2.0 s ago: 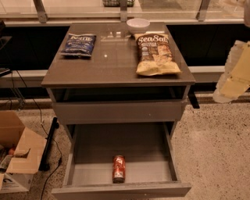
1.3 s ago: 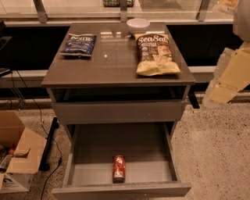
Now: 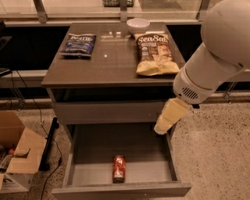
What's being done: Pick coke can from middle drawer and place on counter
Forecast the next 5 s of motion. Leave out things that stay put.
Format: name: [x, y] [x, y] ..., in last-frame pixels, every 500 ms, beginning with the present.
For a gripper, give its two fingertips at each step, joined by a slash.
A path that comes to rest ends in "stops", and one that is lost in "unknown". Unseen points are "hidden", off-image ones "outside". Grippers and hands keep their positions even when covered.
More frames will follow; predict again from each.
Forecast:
robot gripper with yellow fingers: [159, 132]/[182, 76] [152, 137]/[176, 86] [133, 154]/[159, 114] [122, 163]/[152, 131] [117, 166]/[149, 140] [116, 166]/[149, 144] [113, 164]/[148, 153] [109, 163]/[143, 158] [109, 165]/[139, 162] [111, 167]/[134, 167] [114, 165]/[131, 163]

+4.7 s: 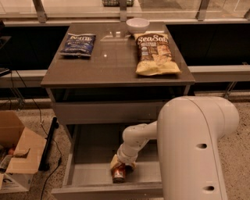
red coke can: [118, 169] [122, 164] [126, 159] [130, 149] [134, 128] [137, 107] [138, 97] [133, 89] [116, 72] [101, 55] [93, 44]
robot gripper with yellow fingers: [112, 168]/[132, 168] [115, 164]/[130, 160] [118, 159]/[127, 153] [122, 149]/[127, 141] [125, 129]/[129, 120] [128, 109]/[132, 99] [128, 100]/[133, 89] [122, 92]/[127, 82] [107, 75]/[112, 65] [92, 58]/[98, 48] [84, 47]/[91, 38]

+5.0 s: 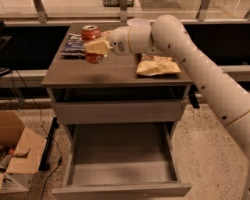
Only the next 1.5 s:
robot gripper with yellow fingers: [84, 47]/[91, 38] [85, 49]/[91, 39] [85, 51]/[91, 41] [83, 52]/[91, 41]

